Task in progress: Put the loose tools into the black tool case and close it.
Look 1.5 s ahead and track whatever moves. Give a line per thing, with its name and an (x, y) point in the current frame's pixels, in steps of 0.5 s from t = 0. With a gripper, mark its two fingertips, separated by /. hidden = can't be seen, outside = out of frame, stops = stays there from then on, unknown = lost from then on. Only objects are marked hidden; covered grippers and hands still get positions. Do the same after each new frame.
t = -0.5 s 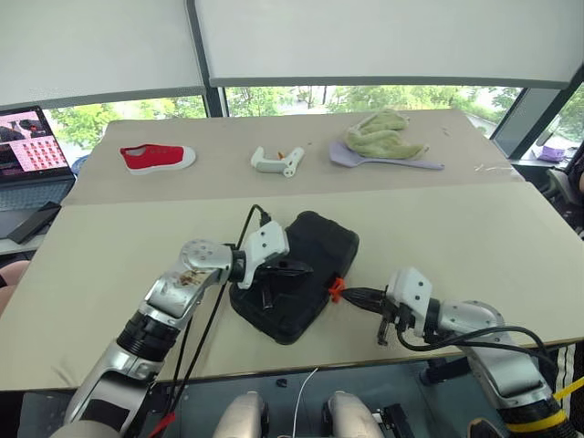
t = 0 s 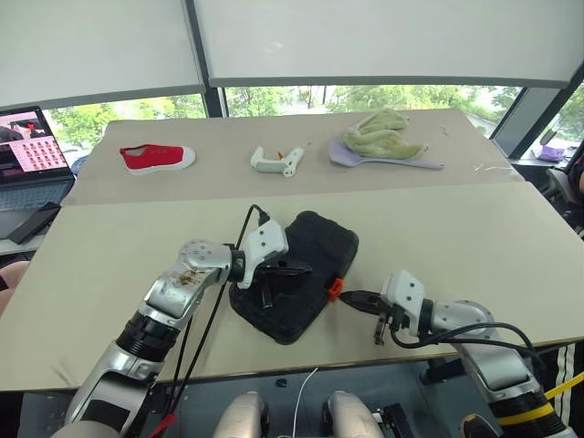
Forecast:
right gripper: (339, 295)/(339, 297) (333, 287)/(333, 290) (329, 294)/(329, 297) (322, 292)/(322, 296)

